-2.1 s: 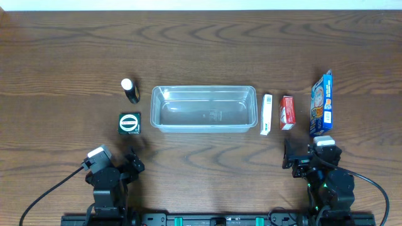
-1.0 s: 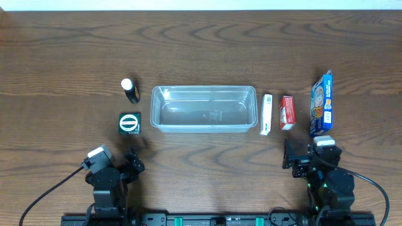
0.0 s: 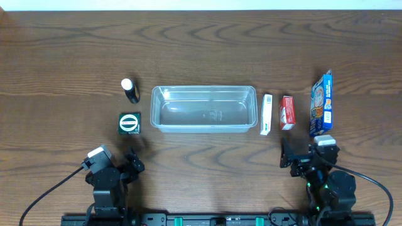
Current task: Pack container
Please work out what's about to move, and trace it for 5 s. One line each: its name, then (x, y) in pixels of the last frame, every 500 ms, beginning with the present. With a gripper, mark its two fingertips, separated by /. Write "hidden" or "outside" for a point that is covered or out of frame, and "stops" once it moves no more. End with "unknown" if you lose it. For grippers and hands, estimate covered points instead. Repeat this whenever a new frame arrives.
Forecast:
blue carton: (321, 104) (321, 104) (321, 104) (321, 104) (321, 105) (320, 106) (287, 100) (232, 89) (220, 98) (214, 104) (213, 105)
robot's right gripper: (284, 138)/(316, 135) (300, 111)/(336, 111) (303, 72)/(339, 77) (320, 90)/(347, 101) (321, 98)/(334, 103) (325, 101)/(329, 103) (321, 74)/(321, 74) (235, 85)/(235, 85) (219, 94)/(219, 94) (219, 103)/(218, 96) (218, 97)/(222, 75)

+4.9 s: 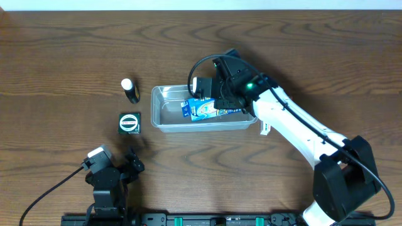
small red box: hidden hidden hidden (287, 113) (287, 113) (287, 113) (289, 113) (276, 96) hidden (235, 117) (236, 117)
robot's right gripper: (218, 99)/(220, 79) (215, 94)/(225, 72) (206, 105)/(210, 95) (229, 84)/(242, 76) (275, 95)/(299, 98) (283, 109)/(303, 114) (286, 116)/(295, 118) (288, 95)/(292, 96) (231, 111)/(233, 108) (236, 115)/(238, 109) (239, 113)/(247, 93)

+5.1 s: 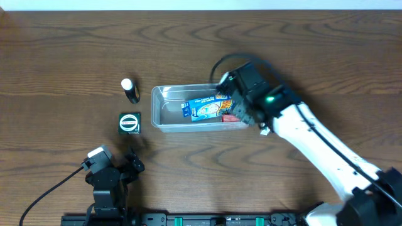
slim white box: (266, 114) (266, 114) (267, 114) (273, 115) (280, 105) hidden hidden (225, 113) stops
robot's right gripper: (241, 108)/(255, 89) (277, 95)/(299, 100) (259, 108)/(277, 115) (271, 112)/(277, 114) (279, 93)/(281, 94) (217, 97)/(218, 96) (213, 107)/(213, 106) (225, 116)/(224, 94) (242, 84)/(271, 63) (303, 84)/(332, 103) (304, 87)/(332, 108)

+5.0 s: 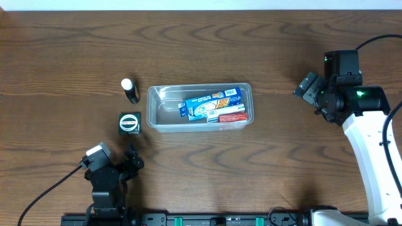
dark bottle with white cap: (131, 91) (131, 91) (131, 91) (131, 91) (131, 91) hidden hidden hidden (166, 101) stops
robot's left gripper: (104, 149)/(132, 137) (96, 122)/(129, 111) (101, 68)/(134, 60) (115, 74)/(138, 71) (124, 74)/(138, 73) (128, 74)/(135, 73) (122, 66)/(131, 65) (157, 82)/(165, 84) (169, 82)/(176, 83) (159, 78)/(182, 82) (101, 112)/(127, 104)

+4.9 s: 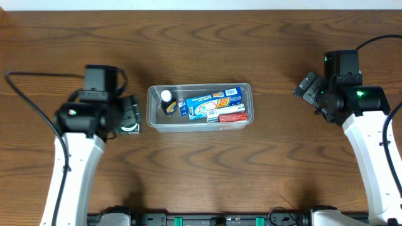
dark green box with round logo: (129, 123) (129, 123) (129, 123) (129, 125) (129, 128) (129, 129) (129, 131) (126, 130) (128, 115) (151, 106) (165, 109)
robot's left gripper: (110, 106)/(137, 101) (111, 115)/(134, 108) (120, 114)/(141, 110) (122, 115)/(141, 113) (116, 109)/(137, 107) (111, 105)/(136, 101) (122, 125)/(144, 121) (125, 130)/(141, 126) (114, 106)/(132, 103) (159, 88)/(178, 90) (162, 98)/(180, 99)

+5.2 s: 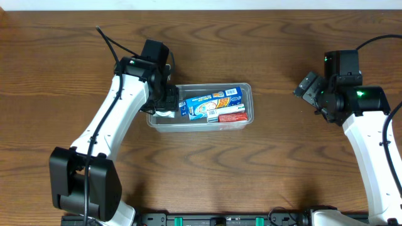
robot's left gripper: (161, 98)/(181, 99) (147, 96)/(172, 96) (80, 109)/(112, 95) (70, 113)/(101, 96) (70, 113)/(101, 96) (70, 113)/(101, 96) (70, 113)/(101, 97) (70, 113)/(101, 97) (70, 113)/(101, 97) (70, 113)/(101, 96) (60, 103)/(95, 86)
robot's right gripper: (304, 87)/(331, 108) (304, 87)/(331, 108) (304, 87)/(331, 108) (304, 87)/(331, 108) (304, 87)/(331, 108) (319, 84)/(355, 97) (312, 131)/(347, 138) (302, 142)/(335, 148) stops

